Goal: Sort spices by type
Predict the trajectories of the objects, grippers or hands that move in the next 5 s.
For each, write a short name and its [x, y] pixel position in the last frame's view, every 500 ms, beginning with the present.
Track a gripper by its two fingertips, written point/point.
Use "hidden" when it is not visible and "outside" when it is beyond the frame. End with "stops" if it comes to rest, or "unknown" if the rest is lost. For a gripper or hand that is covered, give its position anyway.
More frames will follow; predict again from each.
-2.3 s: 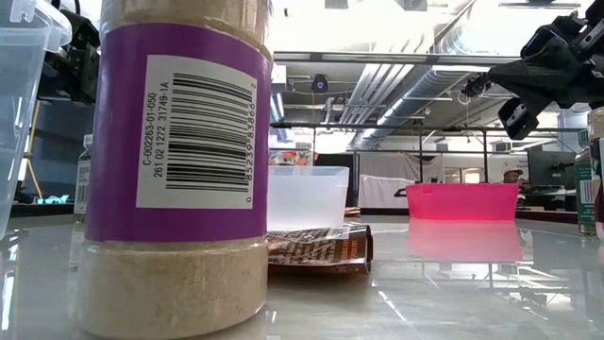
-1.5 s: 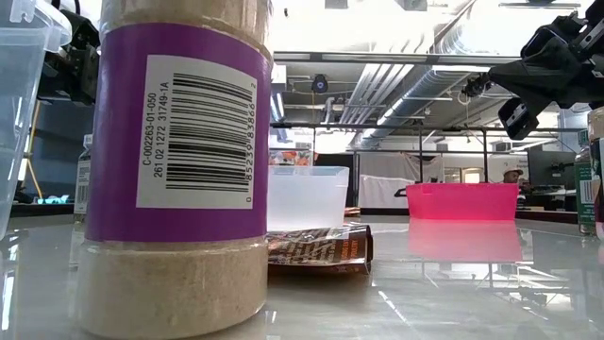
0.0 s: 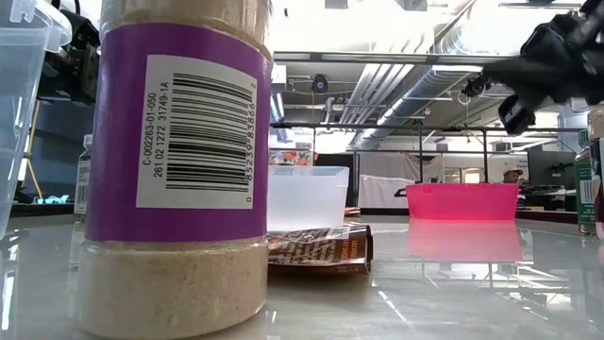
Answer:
green-labeled spice jar: [588, 183] [588, 183] [588, 183] [588, 183] [589, 183] [589, 193] [587, 212] stops
robot's right gripper: [478, 64]/[478, 65] outside [555, 32]/[560, 57] [597, 78]/outside [602, 127]/outside [592, 147]/outside [582, 151]/outside [583, 163]/[583, 163] outside/[596, 190] outside/[589, 209] outside/[593, 205]

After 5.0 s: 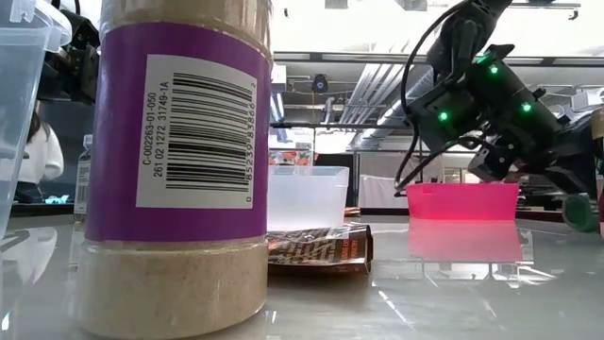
green-labeled spice jar: [587, 212] [572, 212] [567, 212] [567, 212] [565, 211] [547, 198] [470, 135] [466, 116] [467, 156] [459, 180] [461, 188]
robot's right gripper: outside/[593, 205] [571, 192]/[569, 192] [569, 168]/[546, 169] [572, 193]/[535, 194] [586, 220]/[545, 215] [589, 231]/[561, 226] [443, 136]/[439, 133] [451, 105]/[471, 109] [452, 145]/[472, 146] [445, 161]/[465, 161] [443, 161]/[467, 160]

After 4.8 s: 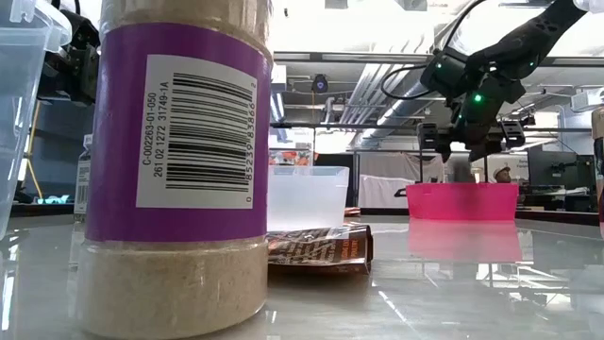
robot's right gripper: [443, 161]/[468, 160] [443, 161]/[467, 161] [441, 133]/[464, 134] [378, 60]/[390, 80] [511, 29]/[533, 51] outside outside outside outside outside outside

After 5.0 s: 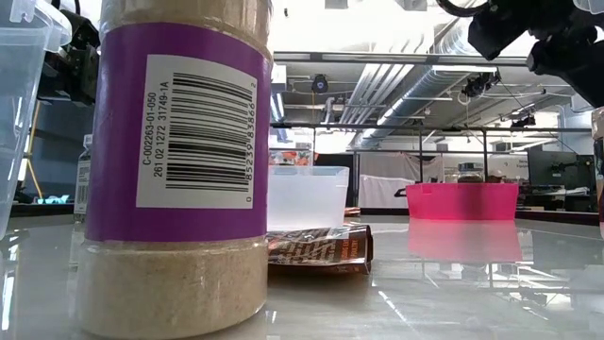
dark-labeled beige seasoning bottle: [602, 174] [602, 174] [590, 147] [578, 121] hidden hidden hidden hidden hidden hidden hidden
robot's right gripper: outside outside outside outside/[596, 100] outside outside outside outside outside outside outside

